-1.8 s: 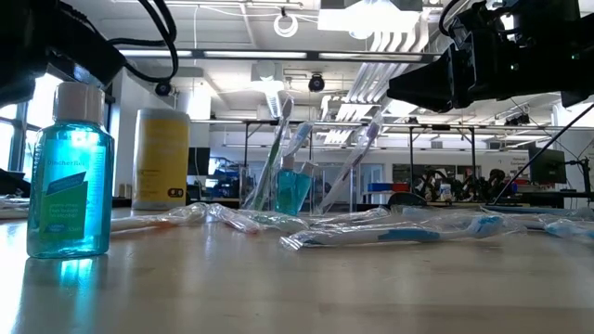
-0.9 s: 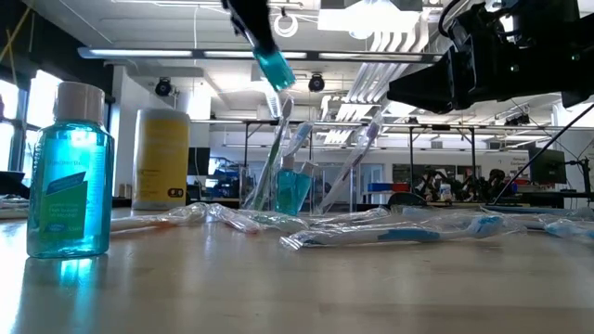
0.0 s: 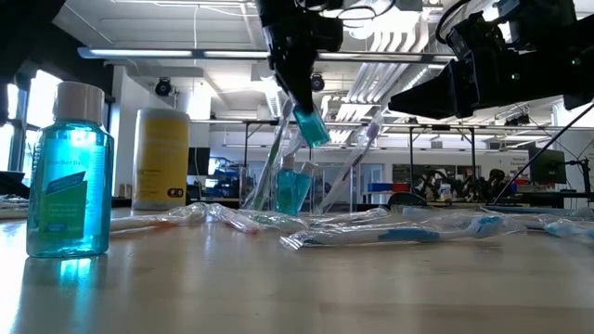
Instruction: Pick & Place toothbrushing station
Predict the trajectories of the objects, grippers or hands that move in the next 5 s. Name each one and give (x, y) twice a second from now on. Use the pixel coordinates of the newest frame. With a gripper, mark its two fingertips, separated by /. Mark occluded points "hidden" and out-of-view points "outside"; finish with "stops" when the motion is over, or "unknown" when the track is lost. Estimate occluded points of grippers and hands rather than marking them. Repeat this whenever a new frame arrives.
small blue mouthwash bottle: (309, 122) (302, 146) (311, 135) (301, 138) (288, 150) (286, 169) (283, 187) stops
robot's left gripper: (306, 118)/(307, 116) (300, 139)/(302, 138) (311, 128)/(313, 128) (293, 132)/(296, 133) (287, 141)/(291, 141) (275, 157)/(278, 157) (273, 161)/(283, 160) (284, 139)/(295, 136) (267, 96)/(275, 85) (227, 77)/(225, 64) (122, 140)/(132, 139)
robot's right gripper: (391, 101)/(388, 106) (391, 103)/(388, 108) (391, 105)/(389, 110) (391, 105)/(389, 110) (392, 106)/(389, 110) (392, 108)/(389, 112) (394, 115)/(391, 118) (393, 114)/(390, 117) (395, 118)/(391, 121) stops

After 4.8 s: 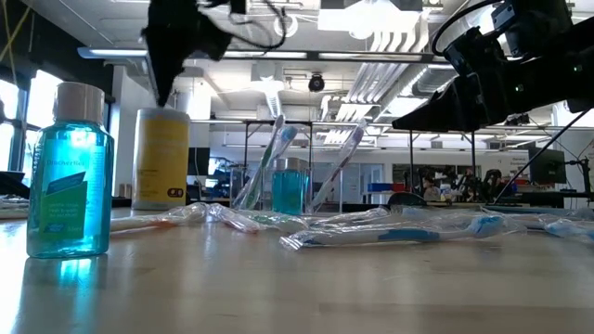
wrapped blue and white toothbrush: (60, 203) (60, 203) (60, 203) (60, 203) (60, 203) (76, 202) (116, 198) (156, 194) (169, 98) (237, 9) (283, 11)
robot's left gripper: (158, 108)/(161, 102) (65, 164)/(86, 172) (49, 180)/(80, 188) (40, 200)/(73, 208) (58, 206)/(91, 210) (95, 209)/(112, 209) (132, 206)/(134, 206) (185, 184)/(186, 184) (206, 87)/(206, 87) outside outside
robot's right gripper: (396, 123)/(392, 125) (395, 120)/(392, 123) (395, 120)/(392, 123) (395, 120)/(392, 123) (395, 120)/(392, 123) (395, 120)/(392, 123) (395, 120)/(392, 123) (395, 120)/(392, 123) (394, 116)/(391, 120) (410, 32)/(392, 62) (385, 2)/(371, 41)

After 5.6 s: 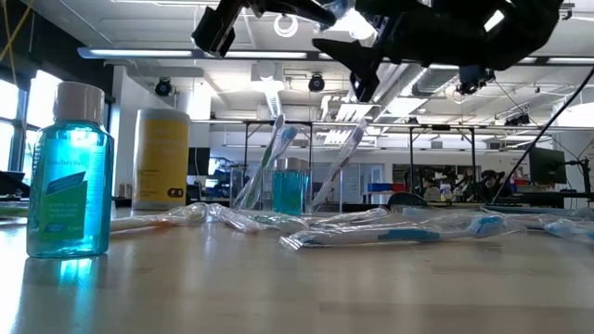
wrapped blue and white toothbrush: (338, 12) (337, 26) (330, 52) (324, 70) (326, 84) (327, 130) (325, 153) (324, 154) (329, 156) stops
robot's left gripper: (338, 17)/(337, 19) (334, 27)/(333, 29) (336, 27)/(321, 47) (286, 34)/(265, 55) (249, 83)/(230, 75) (258, 98)/(241, 90) (265, 125)/(248, 116) (262, 131)/(244, 121) (247, 137)/(229, 125) (254, 126)/(242, 105) (269, 119)/(258, 98)
robot's right gripper: (325, 0)/(314, 39) (306, 10)/(300, 30) (304, 24)/(304, 25) (315, 49)/(315, 50) (329, 58)/(329, 58) (320, 108)/(320, 109) (320, 130)/(321, 130) (318, 127)/(330, 128) (332, 76)/(346, 76) (417, 127)/(416, 135) (438, 203)/(432, 198)

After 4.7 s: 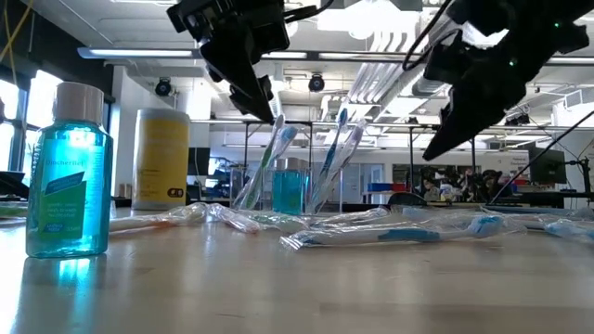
wrapped blue toothbrush: (455, 215) (451, 215) (445, 215) (411, 145) (373, 72) (339, 96) (327, 100) (324, 128) (320, 145) (315, 155) (307, 159)
robot's left gripper: (269, 119)/(258, 98) (269, 119)/(258, 98) (269, 119)/(258, 98) (264, 141)/(252, 120) (266, 134)/(250, 112) (265, 134)/(248, 111) (265, 136)/(248, 115) stops
robot's right gripper: (428, 156)/(424, 160) (437, 232)/(430, 222) (428, 239)/(426, 236) (375, 166)/(374, 166) (357, 16)/(355, 18) (324, 36)/(323, 38) (315, 54)/(314, 55) (310, 80)/(309, 81) (306, 112)/(304, 116) (306, 114)/(304, 124) (314, 89)/(310, 101)

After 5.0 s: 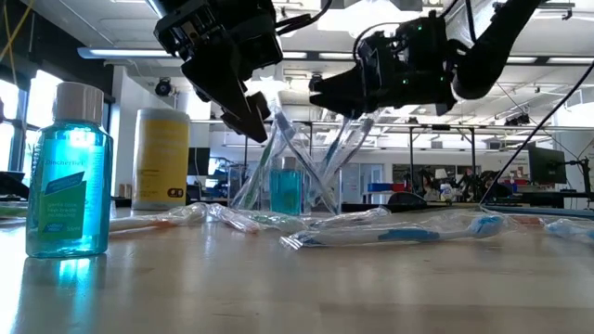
robot's left gripper: (261, 138)/(246, 116) (265, 137)/(251, 114) (266, 136)/(253, 113) (266, 136)/(253, 113) (266, 136)/(252, 113) (264, 137)/(250, 114) (262, 138)/(248, 115) (250, 145)/(237, 121) (233, 77)/(217, 52) (162, 82)/(133, 46) (146, 67)/(94, 27)
robot's right gripper: (315, 87)/(311, 99) (316, 88)/(311, 101) (315, 97)/(308, 110) (313, 109)/(310, 114) (312, 107)/(312, 107) (315, 104)/(315, 104) (308, 119)/(308, 119) (324, 125)/(324, 125) (348, 137)/(348, 137) (350, 141)/(350, 141) (348, 142)/(348, 142)

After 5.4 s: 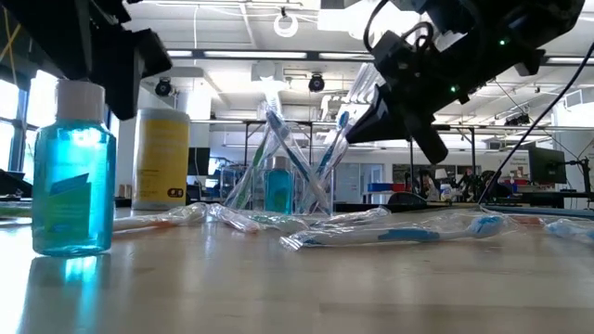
small blue mouthwash bottle: (75, 171) (132, 223) (135, 223) (136, 223) (143, 222) (150, 221) (152, 221) (161, 220) (235, 142) (254, 112) (317, 93)
robot's left gripper: (126, 123)/(85, 90) (129, 132)/(94, 105) (160, 152)/(173, 143) (144, 170)/(180, 159) (130, 165)/(175, 150) (118, 233)/(168, 226) (113, 262)/(159, 261) (116, 260)/(140, 263) (228, 139)/(237, 144) (241, 112)/(243, 123) (311, 89)/(305, 104)
robot's right gripper: (348, 140)/(348, 140) (351, 126)/(351, 126) (350, 127)/(350, 127) (355, 125)/(355, 125) (375, 121)/(375, 121) (406, 121)/(406, 121) (422, 134)/(422, 134) (430, 148)/(430, 148) (409, 92)/(409, 92) (394, 26)/(382, 45) (362, 61)/(348, 97)

